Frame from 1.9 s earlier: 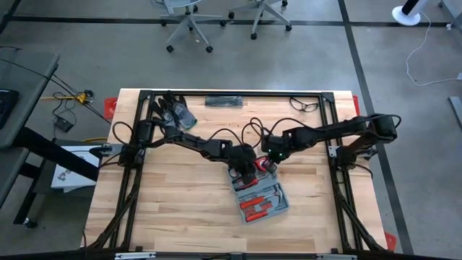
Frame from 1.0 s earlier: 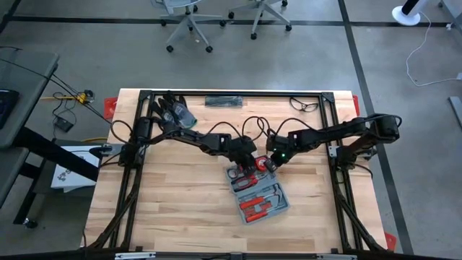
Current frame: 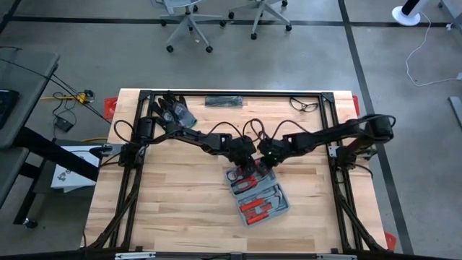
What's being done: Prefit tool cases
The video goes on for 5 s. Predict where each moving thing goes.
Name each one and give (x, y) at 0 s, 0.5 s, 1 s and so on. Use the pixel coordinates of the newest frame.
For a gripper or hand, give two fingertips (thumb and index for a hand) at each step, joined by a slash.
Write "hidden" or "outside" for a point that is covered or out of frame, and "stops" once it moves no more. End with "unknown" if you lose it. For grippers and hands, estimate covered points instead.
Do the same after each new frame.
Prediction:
robot's left gripper: (253, 167)/(253, 167) (242, 170)/(242, 170) (238, 174)/(238, 174) (250, 168)/(250, 168) (253, 166)/(253, 166) (257, 164)/(257, 164) (257, 164)/(257, 164) (257, 162)/(257, 162) (256, 164)/(256, 164) (244, 164)/(244, 164) (233, 157)/(233, 157)
robot's right gripper: (260, 167)/(260, 167) (263, 170)/(263, 170) (262, 167)/(262, 167) (262, 168)/(262, 168) (264, 164)/(264, 164) (271, 160)/(271, 160) (272, 158)/(272, 158) (265, 159)/(265, 159) (266, 164)/(266, 164) (268, 163)/(268, 163) (248, 150)/(248, 150)

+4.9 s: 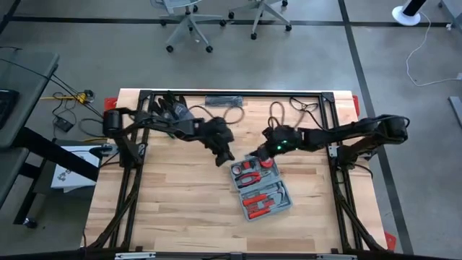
red tape measure: (266, 161) (266, 161) (263, 159) (260, 157) (258, 157) (258, 157) (258, 157) (257, 157) (256, 156) (262, 156) (266, 157)
robot's left gripper: (234, 160)/(234, 160) (229, 160)/(229, 160) (227, 167)/(227, 167) (230, 165)/(230, 165) (249, 161)/(249, 161) (248, 156)/(248, 156) (252, 155)/(252, 155) (249, 159)/(249, 159) (252, 153)/(252, 153) (256, 158)/(256, 158) (258, 157)/(258, 157)
robot's right gripper: (251, 154)/(251, 154) (253, 149)/(253, 149) (250, 169)/(250, 169) (251, 159)/(251, 159) (271, 155)/(271, 155) (271, 155)/(271, 155) (270, 150)/(270, 150) (265, 155)/(265, 155) (263, 160)/(263, 160) (268, 162)/(268, 162) (277, 156)/(277, 156)

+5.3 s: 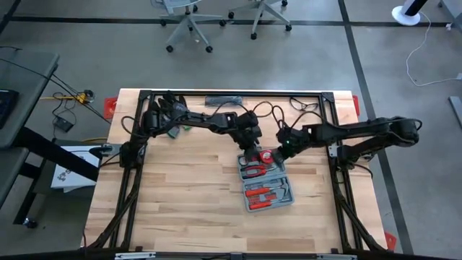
robot's left gripper: (258, 155)/(258, 155) (257, 149)/(257, 149) (258, 159)/(258, 159) (258, 146)/(258, 146) (259, 152)/(259, 152) (259, 161)/(259, 161) (261, 157)/(261, 157) (263, 153)/(263, 153) (253, 156)/(253, 156) (257, 159)/(257, 159) (245, 161)/(245, 161)
robot's right gripper: (276, 156)/(276, 156) (274, 163)/(274, 163) (272, 158)/(272, 158) (273, 159)/(273, 159) (275, 160)/(275, 160) (274, 152)/(274, 152) (273, 150)/(273, 150) (271, 151)/(271, 151) (268, 155)/(268, 155) (267, 154)/(267, 154) (246, 156)/(246, 156)

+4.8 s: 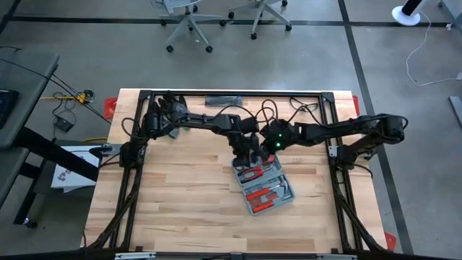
robot's left gripper: (249, 166)/(249, 166) (236, 154)/(236, 154) (233, 158)/(233, 158) (233, 158)/(233, 158) (231, 159)/(231, 159) (231, 158)/(231, 158) stops
robot's right gripper: (253, 154)/(253, 154) (239, 158)/(239, 158) (242, 161)/(242, 161) (239, 170)/(239, 170) (241, 170)/(241, 170) (241, 159)/(241, 159) (247, 158)/(247, 158) (247, 156)/(247, 156) (247, 160)/(247, 160) (249, 152)/(249, 152) (250, 152)/(250, 152)

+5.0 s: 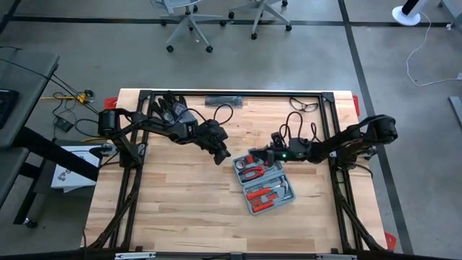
grey plastic tool case: (263, 181) (263, 181) (263, 181) (263, 181) (263, 181) (256, 180) (250, 180) (244, 179) (243, 176) (242, 172) (240, 169)
red tape measure: (268, 156) (267, 156) (267, 156) (267, 156) (267, 156) (262, 156) (256, 156) (251, 155) (250, 152) (250, 149) (249, 147)
robot's left gripper: (231, 155)/(231, 155) (231, 155)/(231, 155) (231, 155)/(231, 155) (231, 154)/(231, 154) (225, 162)/(225, 162) (234, 169)/(234, 169) (233, 158)/(233, 158) (232, 152)/(232, 152) (235, 137)/(235, 137) (230, 135)/(230, 135) (232, 133)/(232, 133)
robot's right gripper: (250, 152)/(250, 152) (249, 160)/(249, 160) (250, 162)/(250, 162) (248, 157)/(248, 157) (275, 160)/(275, 160) (285, 167)/(285, 167) (268, 171)/(268, 171) (270, 176)/(270, 176) (273, 183)/(273, 183) (264, 184)/(264, 184) (264, 184)/(264, 184)

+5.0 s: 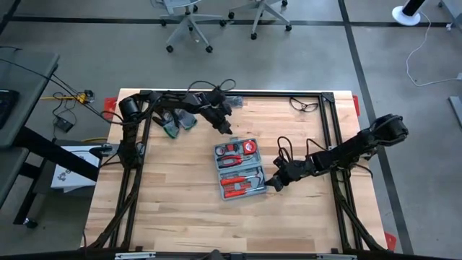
red tape measure: (249, 147) (251, 150) (251, 152) (251, 152) (251, 152) (251, 152) (251, 152) (252, 151) (253, 151) (255, 152) (256, 155)
human hand: outside outside outside outside outside outside (421, 170)/(418, 177) (401, 122)/(400, 130) (382, 75)/(382, 82) (370, 46)/(371, 54) outside
robot's left gripper: (232, 133)/(232, 133) (235, 144)/(235, 144) (237, 147)/(237, 147) (239, 149)/(239, 149) (243, 140)/(243, 140) (237, 136)/(239, 138) (234, 143)/(236, 146) (235, 145)/(236, 146) (236, 143)/(236, 143) (239, 153)/(239, 153) (241, 156)/(241, 156)
robot's right gripper: (264, 184)/(264, 184) (264, 183)/(264, 183) (265, 183)/(265, 183) (265, 183)/(265, 183) (264, 179)/(264, 179) (264, 179)/(264, 179) (265, 179)/(265, 179) (265, 179)/(265, 179) (264, 176)/(264, 176) (262, 172)/(262, 172) (278, 167)/(278, 167)

